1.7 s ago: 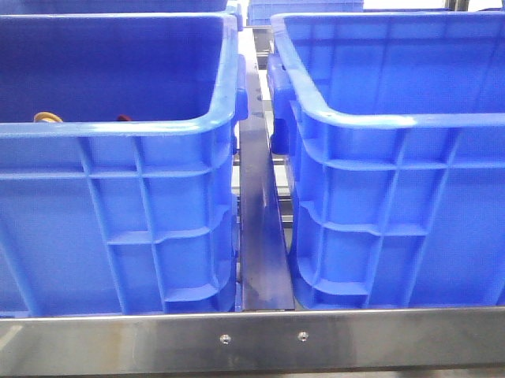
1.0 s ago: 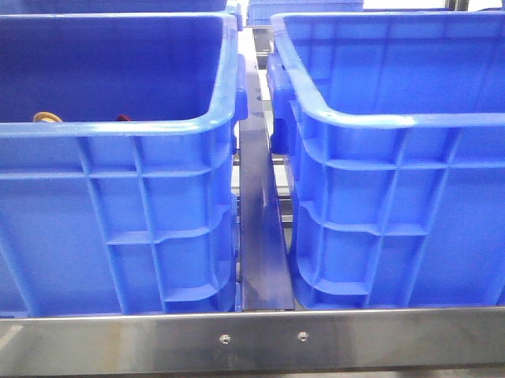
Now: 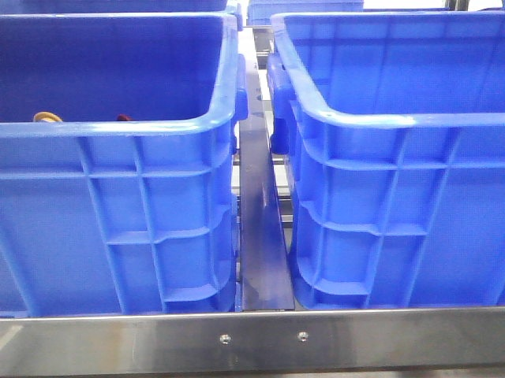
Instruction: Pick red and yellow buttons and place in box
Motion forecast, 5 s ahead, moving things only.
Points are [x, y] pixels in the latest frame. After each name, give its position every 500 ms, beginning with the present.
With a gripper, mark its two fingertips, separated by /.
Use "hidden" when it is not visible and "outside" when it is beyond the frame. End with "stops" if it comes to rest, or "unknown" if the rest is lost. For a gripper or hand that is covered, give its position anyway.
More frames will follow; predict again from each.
red push button: [106, 135] [106, 135] [106, 135] [106, 135] [106, 135] [106, 133] [97, 99] [52, 6] hidden hidden [276, 24]
left gripper: outside outside [19, 30]/[80, 39] [61, 101]/[113, 120] [82, 142]/[115, 148] [92, 142]/[112, 145] [81, 110]/[103, 110] [38, 25]/[60, 19] outside outside [257, 65]/[294, 41]

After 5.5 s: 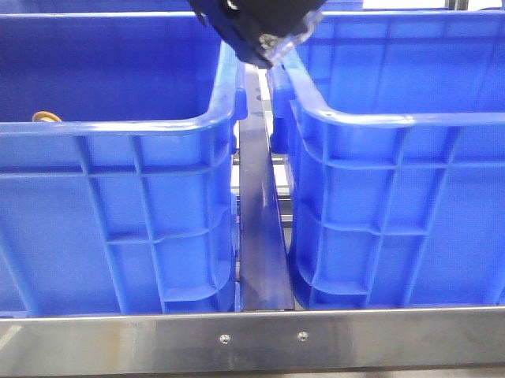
red push button: [276, 24] [276, 23] [277, 21] [275, 16] [264, 2] hidden hidden [433, 78] [415, 107] [406, 114] [402, 115]
left gripper: [257, 65]/[294, 41] [258, 64]/[294, 40] [259, 62]/[296, 38] [251, 54]/[302, 36] [211, 30]/[325, 33] outside outside outside outside outside outside
right gripper: outside outside outside outside outside outside outside [426, 59]/[461, 65] [398, 101]/[432, 106] [383, 113]/[429, 117] [391, 67]/[449, 69]

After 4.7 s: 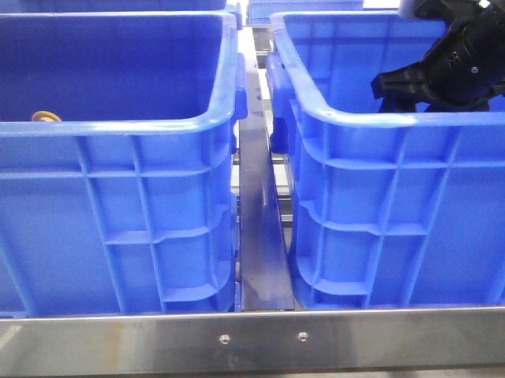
yellow push button: [36, 134] [36, 134] [36, 134] [36, 134] [36, 134] [36, 134] [36, 134] [36, 134] [33, 122] hidden hidden
left gripper: outside outside outside outside outside outside [3, 111]/[54, 121] [12, 134]/[46, 137] [13, 131]/[39, 130] outside outside
right gripper: [379, 117]/[430, 120] [400, 35]/[462, 36] outside outside outside outside outside outside outside outside outside

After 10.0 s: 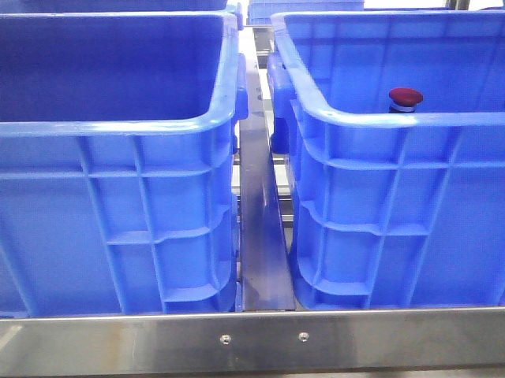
yellow push button: hidden [501, 102] [491, 110] stops
right gripper: outside [490, 85]/[503, 90] [469, 101]/[503, 106] [457, 72]/[503, 77] outside outside outside outside outside outside outside

